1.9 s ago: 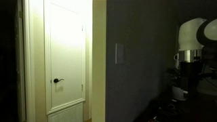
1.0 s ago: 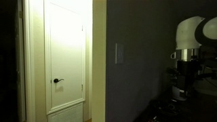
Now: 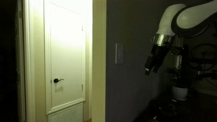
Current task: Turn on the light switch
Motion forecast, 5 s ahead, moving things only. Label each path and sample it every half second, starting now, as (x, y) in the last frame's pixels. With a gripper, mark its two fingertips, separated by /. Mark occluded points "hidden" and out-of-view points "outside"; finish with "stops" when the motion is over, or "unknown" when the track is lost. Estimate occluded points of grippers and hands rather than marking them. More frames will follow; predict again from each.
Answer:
gripper: (154, 73)/(147, 75) (142, 67)/(137, 67) (132, 60)/(131, 60) (127, 55)/(127, 55) (124, 54)/(123, 54) (124, 54)/(123, 54) (124, 54)/(123, 54) (124, 56)/(124, 56) (126, 57)/(125, 57) (126, 53)/(125, 53) (124, 54)/(124, 54)

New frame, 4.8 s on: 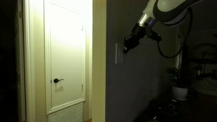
gripper: (125, 53)/(124, 53) (124, 54)/(124, 54) (125, 54)/(124, 54) (125, 54)/(124, 54) (123, 54)/(123, 54) (123, 54)/(123, 54) (123, 54)/(123, 54) (123, 54)/(123, 54) (123, 54)/(123, 54) (128, 61)/(127, 61) (143, 74)/(142, 74)

